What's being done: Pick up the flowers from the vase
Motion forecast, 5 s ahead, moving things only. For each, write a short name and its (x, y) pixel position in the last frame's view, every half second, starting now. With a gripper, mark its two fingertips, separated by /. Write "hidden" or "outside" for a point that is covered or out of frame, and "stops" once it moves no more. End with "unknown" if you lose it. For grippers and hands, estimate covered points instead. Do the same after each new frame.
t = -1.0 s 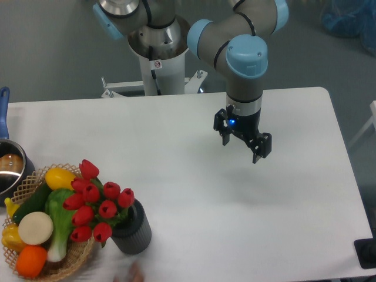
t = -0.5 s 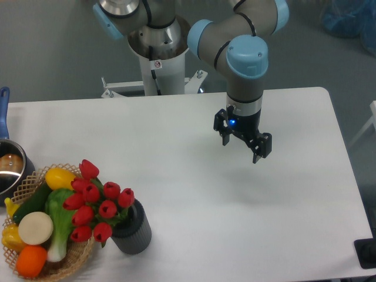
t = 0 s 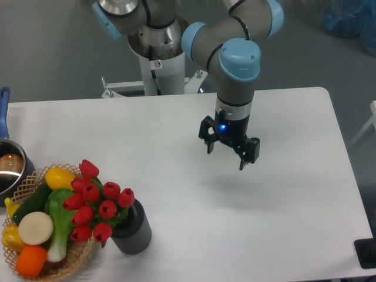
red tulip bouquet: (101, 207) (101, 207) (101, 207) (101, 207) (101, 207) (101, 207) (94, 213) (92, 213) (91, 206) (91, 196) (96, 183)
dark gray ribbed vase: (130, 227) (130, 227) (130, 227) (130, 227) (130, 227) (130, 227) (127, 225) (123, 223) (121, 221) stops
gripper: (242, 165)/(212, 151) (213, 180)/(184, 161) (164, 185)/(137, 160) (147, 201)/(123, 173) (135, 208)/(111, 177) (123, 218)/(102, 186) (105, 214)/(103, 211) (103, 211)/(103, 211) (100, 201)/(100, 201) (98, 192)/(98, 192) (106, 181)/(106, 181)

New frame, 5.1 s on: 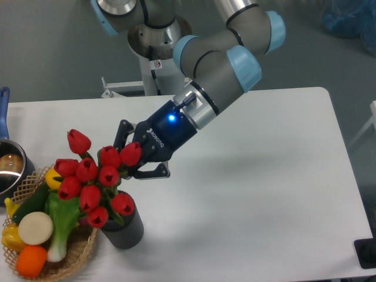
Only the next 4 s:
red tulip bouquet: (98, 180) (102, 169) (115, 156) (156, 152) (196, 147) (229, 147) (244, 147) (240, 156) (235, 173)
gripper: (108, 179)/(108, 179) (111, 171)/(111, 171) (121, 162)/(121, 162) (156, 148)/(156, 148) (204, 144)/(204, 144) (230, 146)/(230, 146) (250, 141)/(249, 141) (242, 149)/(242, 149) (236, 165)/(235, 165)

